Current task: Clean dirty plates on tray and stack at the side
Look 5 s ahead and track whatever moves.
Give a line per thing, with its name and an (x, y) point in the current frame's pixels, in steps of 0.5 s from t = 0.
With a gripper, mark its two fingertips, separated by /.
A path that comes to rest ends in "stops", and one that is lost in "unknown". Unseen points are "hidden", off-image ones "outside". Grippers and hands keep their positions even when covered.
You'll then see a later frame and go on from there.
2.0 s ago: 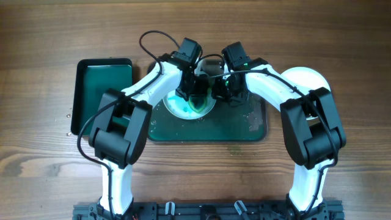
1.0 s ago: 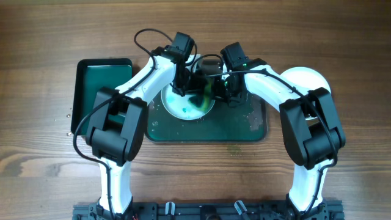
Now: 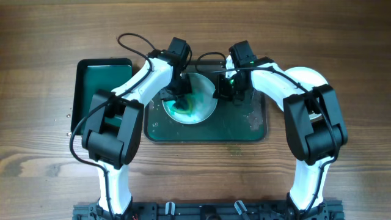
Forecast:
white plate with teal smears: (190, 98) (191, 95) (191, 92) (189, 93) (193, 94) (202, 89) (215, 71) (230, 64) (235, 76) (290, 83) (302, 93)
green and yellow sponge: (182, 105) (196, 103) (186, 97) (185, 101) (177, 88) (151, 74) (150, 79) (150, 79) (149, 81) (149, 82) (145, 82)
robot's left gripper: (183, 99)/(183, 99) (203, 100)/(203, 100) (172, 85)/(172, 85) (201, 103)/(201, 103) (169, 74)/(169, 74) (148, 69)/(148, 69) (150, 69)/(150, 69) (149, 70)/(149, 70) (149, 72)/(149, 72) (149, 72)/(149, 72) (144, 72)/(144, 72)
robot's right gripper: (214, 96)/(214, 96) (215, 95)/(215, 95) (214, 94)/(214, 94) (214, 95)/(214, 95) (213, 96)/(213, 96) (226, 90)/(226, 90) (240, 75)/(241, 75) (247, 68)/(247, 68) (254, 77)/(254, 77) (322, 90)/(322, 90) (321, 101)/(332, 109)

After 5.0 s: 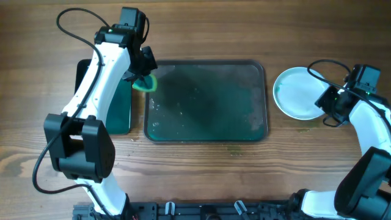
green and yellow sponge: (145, 82) (104, 86) (111, 107) (113, 102) stops
robot's left gripper: (144, 72)/(144, 72) (104, 74)/(104, 74) (111, 98)/(114, 97) (89, 82)/(120, 76) (82, 70)/(114, 64) (82, 70)/(114, 64) (82, 70)/(115, 64) (82, 71)/(115, 65) (82, 71)/(115, 65) (82, 71)/(115, 65) (80, 68)/(113, 62)
robot's right gripper: (321, 101)/(332, 109) (300, 75)/(320, 86) (275, 77)/(299, 85) (276, 79)/(304, 86) (296, 80)/(330, 84) (310, 83)/(346, 92) (294, 85)/(335, 80) (273, 113)/(306, 107) stops

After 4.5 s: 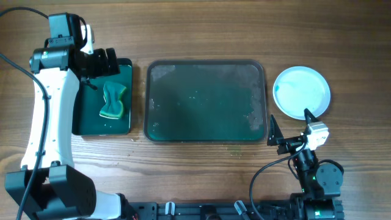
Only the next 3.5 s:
robot's left gripper: (82, 71)/(115, 65) (80, 68)/(113, 62) (92, 96)/(124, 90) (103, 115)/(134, 113) (104, 118)/(135, 117) stops

